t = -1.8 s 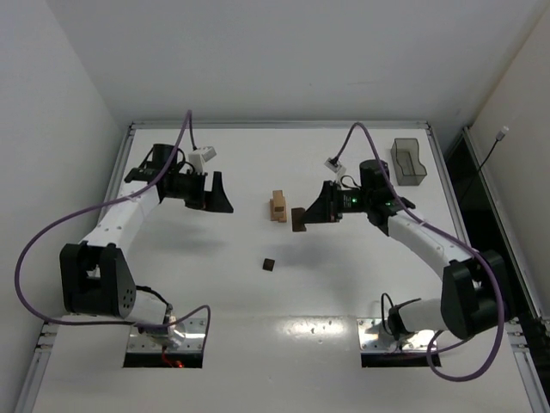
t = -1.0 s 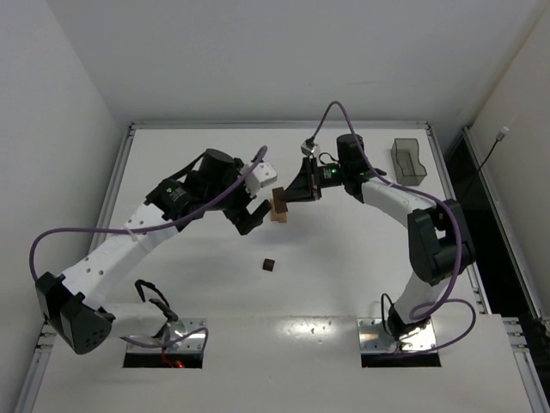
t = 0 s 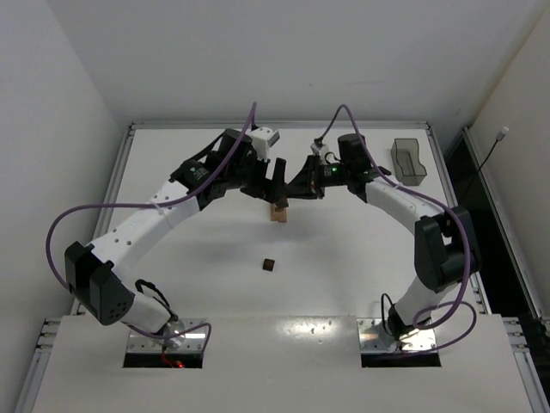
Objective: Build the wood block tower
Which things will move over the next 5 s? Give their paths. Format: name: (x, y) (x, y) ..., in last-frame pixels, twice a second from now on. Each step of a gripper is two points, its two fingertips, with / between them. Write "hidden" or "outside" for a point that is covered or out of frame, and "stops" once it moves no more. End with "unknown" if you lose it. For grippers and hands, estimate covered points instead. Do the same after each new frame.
long dark wood block: (282, 195) (276, 182) (274, 182) (273, 183) (272, 184) (272, 184) (271, 184) (271, 184) (271, 183) hidden hidden
robot's left gripper: (265, 185)/(286, 194) (266, 186)/(286, 194) (266, 190)/(279, 195) (265, 192)/(279, 197) (267, 192)/(278, 196) (268, 189)/(277, 192) (270, 188)/(278, 191) (271, 187)/(278, 190) (265, 190)/(271, 192) (266, 186)/(273, 187) (271, 191)/(278, 191)
robot's right gripper: (283, 194)/(283, 195) (275, 182)/(276, 182) (273, 184)/(273, 184) (273, 185)/(273, 185) (271, 186)/(271, 187) (271, 186)/(272, 187) (275, 184)/(275, 184) (277, 180)/(282, 184) (299, 168)/(315, 177) (370, 169)/(387, 170) (397, 178)/(409, 181)

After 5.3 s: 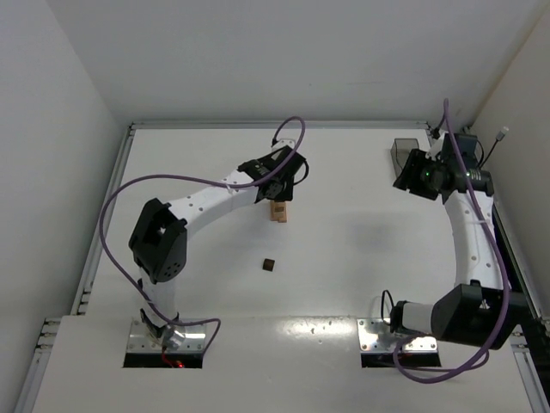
robot's left gripper: (278, 194)/(285, 195) (277, 196)/(284, 197) (277, 199)/(284, 200) (277, 202)/(284, 203) (277, 201)/(284, 202) (276, 200)/(283, 201) (278, 196)/(285, 197) (278, 198)/(284, 199) (278, 199)/(285, 200) (272, 198)/(292, 202) (271, 197)/(295, 202)
robot's right gripper: (395, 184)/(407, 188) (396, 184)/(408, 189) (395, 186)/(407, 192) (395, 188)/(407, 193) (392, 191)/(404, 196) (390, 192)/(402, 197) stops

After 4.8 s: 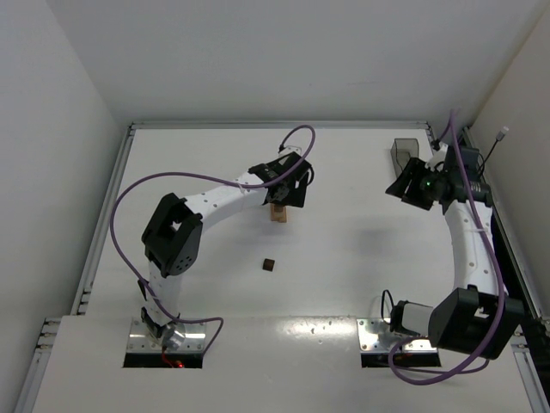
robot's left gripper: (270, 197)/(295, 202) (269, 194)/(293, 198) (278, 163)/(303, 168) (192, 157)/(222, 155) (191, 161)/(221, 160) (191, 162)/(221, 160) (192, 162)/(222, 160) stops
robot's right gripper: (388, 191)/(399, 196) (386, 190)/(397, 196) (359, 200)/(368, 200) (334, 183)/(334, 183) (307, 186)/(308, 186) (293, 186)/(295, 186) (288, 189)/(292, 188) (285, 190)/(290, 189) (287, 190)/(289, 189) (296, 196)/(296, 196) (285, 201)/(286, 201)

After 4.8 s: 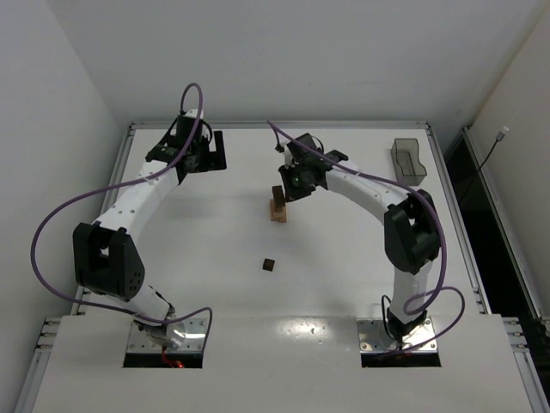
robot's left gripper: (192, 166)/(222, 163) (193, 168)/(222, 166) (194, 169)/(224, 166) (195, 169)/(224, 166) (194, 169)/(223, 166) (194, 169)/(223, 166) (196, 176)/(224, 173) (192, 190)/(221, 189) (167, 196)/(195, 190) (167, 201)/(195, 195) (171, 203)/(199, 198)
robot's right gripper: (287, 200)/(288, 199) (285, 201)/(286, 201) (289, 199)/(289, 199) (290, 206)/(290, 206) (288, 205)/(290, 204) (286, 204)/(288, 203) (303, 210)/(304, 210) (283, 249)/(288, 233) (263, 271)/(268, 254) (265, 273)/(271, 254) (290, 280)/(273, 260)

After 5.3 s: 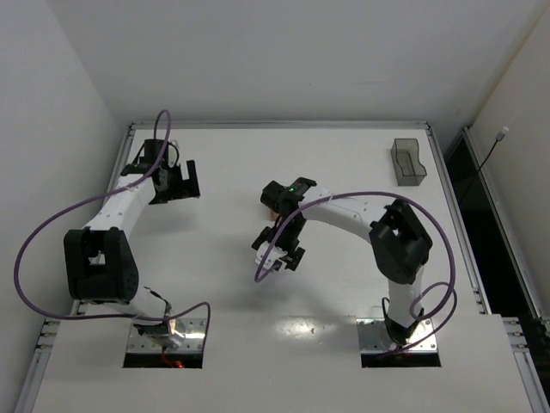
robot's left gripper: (170, 201)/(198, 196) (167, 201)/(195, 195) (166, 202)/(194, 195) (164, 202)/(192, 195) (164, 202)/(191, 195) (164, 202)/(191, 195) (165, 203)/(192, 196) (164, 202)/(190, 195) (159, 195)/(187, 186) stops
robot's right gripper: (283, 268)/(264, 258) (283, 268)/(265, 261) (276, 263)/(258, 257) (279, 267)/(262, 261) (275, 268)/(260, 263) (272, 266)/(259, 262) (271, 268)/(262, 266) (269, 267)/(262, 266) (243, 213)/(244, 207) (266, 180)/(272, 178) (276, 184)/(282, 184)

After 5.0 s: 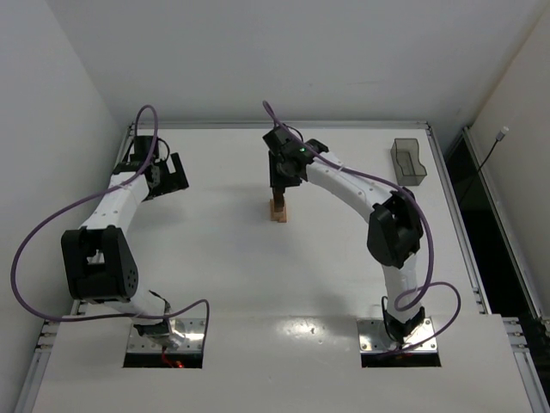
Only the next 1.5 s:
robot's right gripper: (276, 184)/(282, 184) (275, 188)/(281, 188) (268, 192)/(288, 191) (292, 190)/(316, 180)

